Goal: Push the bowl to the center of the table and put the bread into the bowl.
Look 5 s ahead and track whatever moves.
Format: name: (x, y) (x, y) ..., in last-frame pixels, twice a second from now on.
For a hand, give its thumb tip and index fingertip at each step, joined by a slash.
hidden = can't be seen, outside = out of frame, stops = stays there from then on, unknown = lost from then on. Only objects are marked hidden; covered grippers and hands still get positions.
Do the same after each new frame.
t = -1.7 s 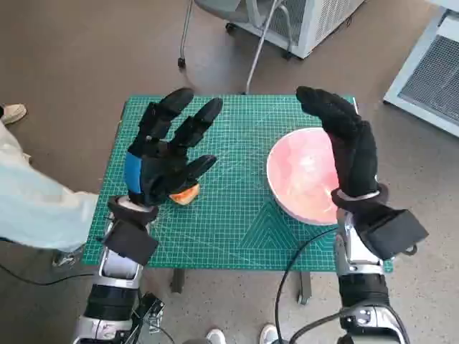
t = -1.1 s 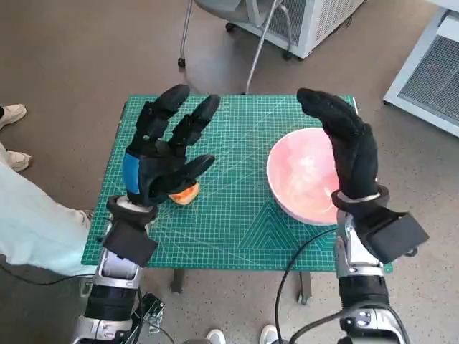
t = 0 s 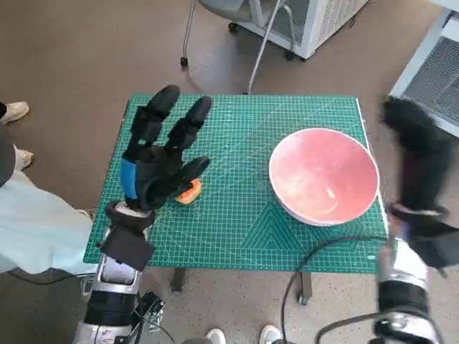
pink bowl: (321, 176) (321, 176) (321, 176) (314, 175) (292, 171) (270, 165) (260, 163) stops
hand on the left: (207, 159)/(208, 99) (205, 158)/(204, 98) (203, 158)/(200, 97) (197, 157)/(194, 95) (189, 160)/(184, 96) (178, 163)/(169, 100) (170, 166)/(159, 105) (160, 172)/(160, 111) (149, 179)/(160, 117) (146, 185)/(167, 129) (149, 191)/(177, 146)
hand on the right: (441, 138)/(389, 101) (449, 148)/(407, 120) (457, 158)/(425, 138) (424, 149)/(392, 135) (400, 135)/(367, 122) (379, 120)/(346, 108) (361, 110)/(329, 102) (359, 109)/(316, 94) (357, 107)/(303, 85) (359, 110)/(299, 84) (364, 115)/(302, 87)

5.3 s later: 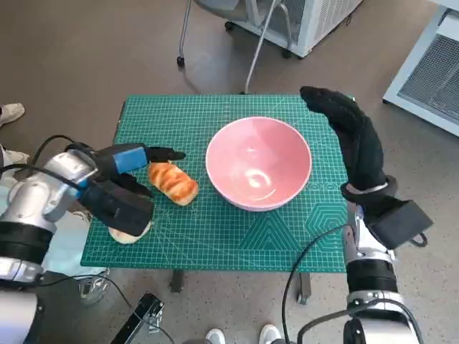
long ridged bread roll: (174, 181) (177, 181) (179, 180) (180, 178) (173, 173) (164, 118) (189, 89) (242, 122) (267, 152) (259, 165) (245, 177)
hand on the left: (151, 194)/(184, 156) (160, 193)/(191, 160) (169, 192)/(198, 164) (171, 190)/(196, 169) (162, 182)/(185, 162) (153, 129)/(172, 105) (177, 104)/(194, 78) (226, 132)/(247, 112) (252, 160)/(276, 143) (247, 165)/(277, 141) (228, 155)/(262, 118)
hand on the right: (366, 119)/(303, 90) (368, 122)/(305, 92) (370, 125)/(306, 93) (372, 129)/(309, 97) (372, 130)/(310, 100) (372, 130)/(309, 99) (372, 130)/(308, 99) (373, 132)/(309, 100) (378, 137)/(313, 104) stops

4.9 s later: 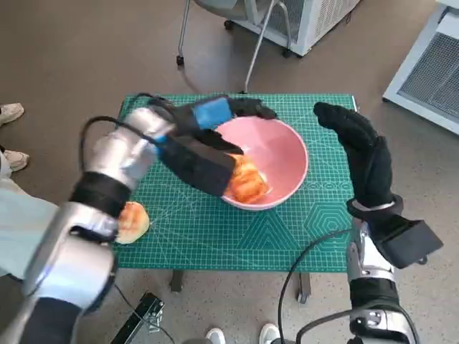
round bread bun: (131, 221) (131, 221) (131, 221) (131, 221) (131, 221) (130, 218) (127, 206) (128, 192) (146, 165) (190, 120) (225, 122)
hand on the left: (242, 152)/(275, 116) (174, 169)/(207, 126) (106, 186)/(139, 137) (101, 231)/(133, 181) (109, 239)/(138, 188) (123, 240)/(148, 195) (129, 227)/(152, 190) (134, 209)/(155, 182) (156, 182)/(176, 162) (200, 140)/(224, 122) (232, 140)/(258, 124)
hand on the right: (381, 139)/(317, 105) (380, 139)/(314, 105) (379, 138)/(311, 105) (370, 140)/(304, 110) (369, 135)/(302, 106) (372, 133)/(304, 104) (376, 135)/(307, 106) (378, 136)/(309, 107) (379, 137)/(310, 108) (378, 136)/(309, 109) (381, 139)/(313, 111)

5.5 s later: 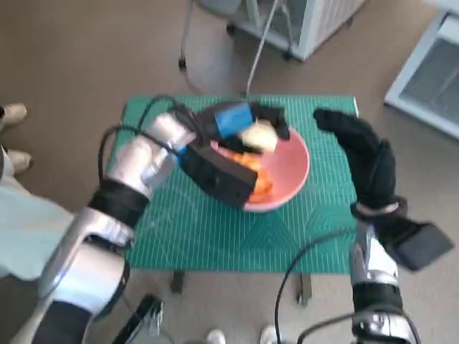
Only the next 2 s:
round bread bun: (257, 136) (260, 145) (269, 145) stops
hand on the left: (260, 151)/(288, 138) (261, 166)/(292, 130) (263, 166)/(293, 123) (242, 154)/(262, 103) (227, 145)/(239, 90)
hand on the right: (385, 142)/(317, 113) (390, 142)/(321, 109) (388, 139)/(320, 106) (393, 129)/(325, 89) (398, 122)/(329, 77)

